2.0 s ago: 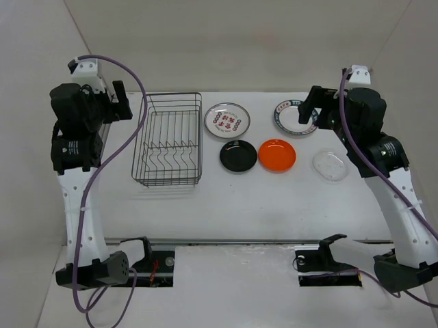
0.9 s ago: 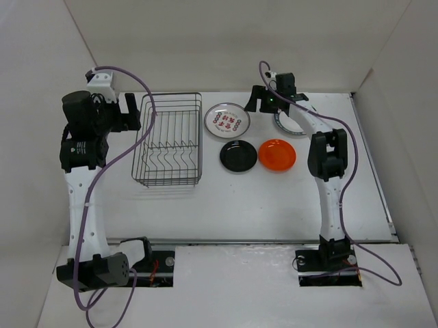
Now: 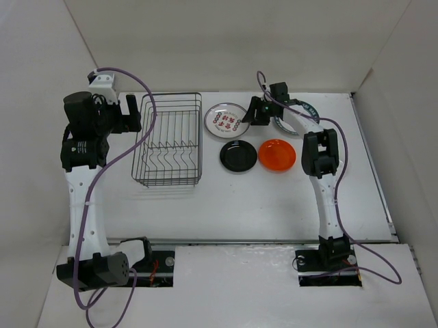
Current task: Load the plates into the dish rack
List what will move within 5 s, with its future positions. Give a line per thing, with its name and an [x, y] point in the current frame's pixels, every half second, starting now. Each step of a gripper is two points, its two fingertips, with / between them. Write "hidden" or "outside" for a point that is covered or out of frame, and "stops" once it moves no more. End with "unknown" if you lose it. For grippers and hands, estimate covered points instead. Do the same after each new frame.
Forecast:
white plate with red characters: [227, 120] [224, 122] [237, 101] [210, 105] [197, 113] [180, 111] [136, 113] [130, 130] [137, 138] [141, 141] [146, 147]
robot's left gripper: [109, 113]/[139, 114] [111, 117]/[141, 118] [114, 116]/[142, 118] [140, 89]/[162, 94] [168, 111]/[178, 115] [168, 116]/[169, 116] [105, 118]/[107, 118] [112, 137]/[114, 137] [120, 144]/[122, 144] [122, 146]/[130, 146] [124, 146]/[141, 145]
robot's right gripper: [242, 122]/[250, 124] [244, 125]/[244, 125] [256, 104]/[256, 104] [240, 95]/[240, 95] [219, 107]/[219, 107] [207, 106]/[220, 100] [215, 110]/[235, 109] [222, 116]/[244, 116] [229, 116]/[250, 117] [231, 118]/[252, 119] [263, 113]/[283, 119]

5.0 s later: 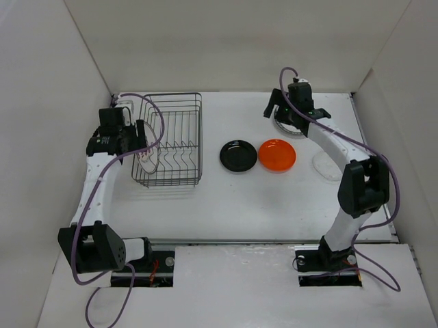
white plate with green rim: [296, 118] [296, 118] [296, 118] [293, 115] [297, 95] [236, 103] [220, 106] [187, 109] [153, 122] [149, 141] [151, 147]
robot's left gripper: [124, 146]/[142, 145] [122, 138]/[150, 139] [131, 129]/[157, 133] [135, 126]/[160, 130] [148, 102]/[170, 109] [185, 94]/[201, 102] [196, 101]/[201, 103] [175, 109]/[176, 109] [134, 133]/[136, 132] [136, 135]/[138, 135] [140, 138]/[145, 138]
robot's right gripper: [266, 112]/[286, 119] [314, 119]/[329, 132] [313, 123]/[319, 130] [312, 124]/[312, 124] [318, 105]/[318, 105] [257, 96]/[257, 96] [242, 99]/[242, 99] [231, 96]/[247, 96] [240, 109]/[261, 112] [243, 112]/[264, 115] [245, 119]/[266, 119]

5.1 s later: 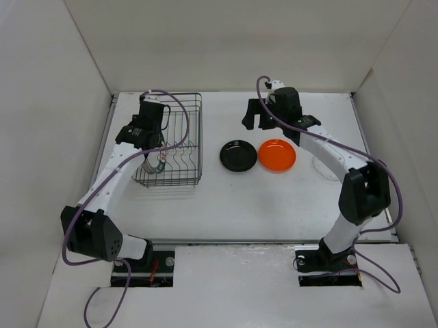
black plate: [238, 156] [238, 156] [238, 156] [235, 157] [234, 143] [232, 124] [225, 125] [208, 122] [165, 123] [164, 143] [172, 152]
robot's left gripper: [141, 140]/[149, 140] [136, 136]/[164, 138] [132, 117]/[163, 118] [133, 119]/[163, 121] [146, 116]/[174, 120] [180, 103]/[203, 112] [205, 114]/[216, 120] [198, 117]/[199, 117] [150, 128]/[151, 128] [153, 137]/[154, 138] [156, 145]/[168, 146]
robot's right gripper: [244, 121]/[264, 119] [244, 135]/[256, 130] [242, 146]/[250, 142] [245, 149]/[247, 149] [245, 142]/[245, 142] [252, 109]/[252, 109] [244, 112]/[244, 112] [233, 115]/[247, 110] [238, 124]/[259, 124] [250, 121]/[272, 122] [284, 147]/[305, 150]

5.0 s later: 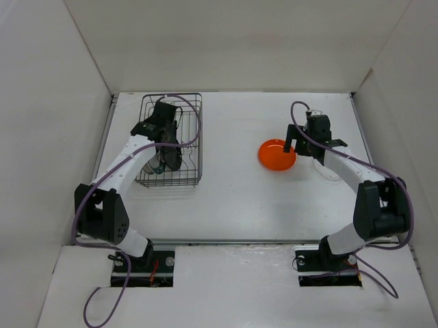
orange plate: [276, 155] [276, 155] [274, 156] [260, 143] [242, 128] [231, 128] [211, 129] [177, 133] [177, 143] [180, 152] [180, 152]
robot's left gripper: [156, 145]/[167, 146] [153, 141]/[179, 144] [148, 122]/[176, 127] [159, 117]/[185, 124] [209, 116]/[223, 128] [215, 123]/[223, 130] [200, 124]/[202, 125] [167, 134]/[169, 134] [169, 143]/[171, 143] [169, 148]/[180, 149] [171, 138]/[197, 143]
robot's right gripper: [284, 147]/[305, 150] [280, 151]/[297, 154] [287, 153]/[292, 154] [289, 146]/[289, 146] [265, 117]/[265, 117] [252, 123]/[252, 123] [241, 125]/[258, 123] [262, 125]/[285, 128] [300, 126]/[322, 136] [330, 166]/[347, 182] [330, 170]/[345, 186]

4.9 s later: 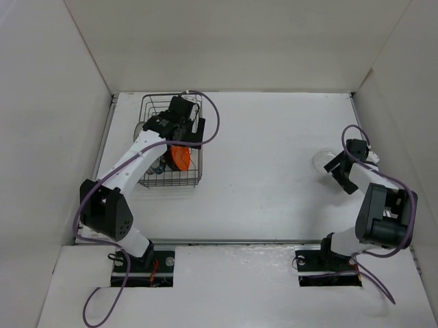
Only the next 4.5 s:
clear plate: [330, 164] [325, 161] [317, 155] [274, 121] [257, 120] [240, 126] [199, 112] [180, 143] [188, 152] [188, 152]
robot's left gripper: [170, 139]/[196, 144] [171, 135]/[197, 141] [171, 112]/[198, 119] [212, 115]/[230, 126] [228, 124]/[239, 131] [235, 123]/[236, 124] [190, 111]/[192, 111] [172, 138]/[174, 139] [175, 146]/[186, 148] [148, 99]/[179, 100]
robot's right gripper: [330, 173]/[345, 188] [331, 168]/[343, 179] [333, 166]/[333, 166] [291, 127]/[291, 127] [278, 124]/[278, 124] [259, 129]/[260, 129] [255, 124]/[274, 129] [256, 130]/[276, 136] [262, 128]/[282, 134] [274, 119]/[297, 123]

